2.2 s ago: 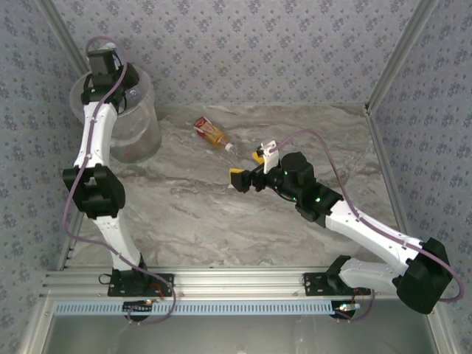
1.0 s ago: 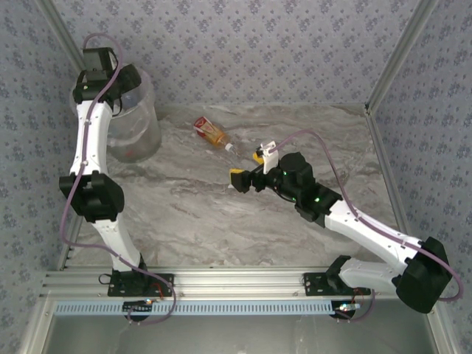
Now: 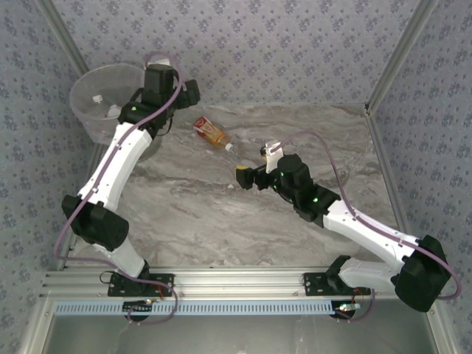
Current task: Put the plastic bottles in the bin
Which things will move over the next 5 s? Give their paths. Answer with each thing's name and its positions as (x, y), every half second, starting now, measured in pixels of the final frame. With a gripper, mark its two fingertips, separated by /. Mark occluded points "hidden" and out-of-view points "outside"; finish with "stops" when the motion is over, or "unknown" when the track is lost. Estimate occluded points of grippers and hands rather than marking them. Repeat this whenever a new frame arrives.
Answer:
orange drink bottle with red label: (212, 133) (212, 133) (212, 133) (212, 133) (212, 133) (214, 132) (218, 132) (221, 131) (219, 128) (211, 116) (193, 94)
robot's left gripper: (161, 94)/(190, 87) (184, 116)/(210, 106) (195, 124)/(217, 112) (198, 130)/(217, 117) (200, 144)/(217, 131) (204, 142)/(220, 135) (208, 140)/(222, 137) (213, 138)/(227, 136) (211, 131)/(226, 129) (205, 120)/(221, 119) (192, 101)/(207, 100)
robot's right gripper: (239, 167)/(263, 157) (250, 165)/(275, 158) (259, 164)/(285, 160) (264, 163)/(290, 160) (267, 165)/(293, 162) (268, 166)/(294, 164) (268, 166)/(294, 164) (266, 167)/(292, 165) (261, 167)/(286, 162) (252, 170)/(276, 164) (245, 168)/(268, 160)

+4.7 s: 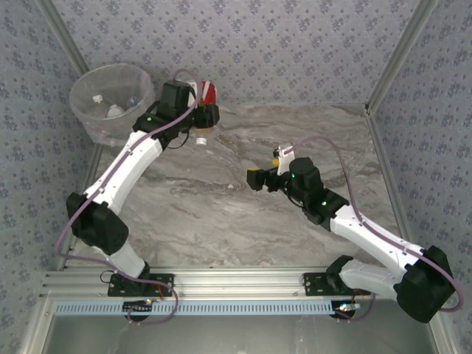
orange drink bottle with red label: (205, 110) (185, 84) (133, 53) (131, 69) (130, 85) (129, 95) stops
robot's left gripper: (199, 113)/(215, 112) (182, 88)/(197, 85) (128, 59)/(144, 52) (105, 77)/(116, 63) (105, 81)/(112, 59) (104, 84)/(112, 59) (92, 76)/(108, 48) (100, 100)/(120, 77) (92, 140)/(116, 120) (117, 178)/(141, 167) (135, 178)/(160, 176)
robot's right gripper: (249, 169)/(273, 162) (243, 168)/(267, 160) (242, 167)/(266, 158) (246, 167)/(269, 158) (249, 168)/(273, 159) (250, 169)/(275, 160) (255, 167)/(281, 159) (283, 161)/(312, 160) (316, 164)/(345, 169) (327, 175)/(354, 182) (325, 174)/(352, 180)

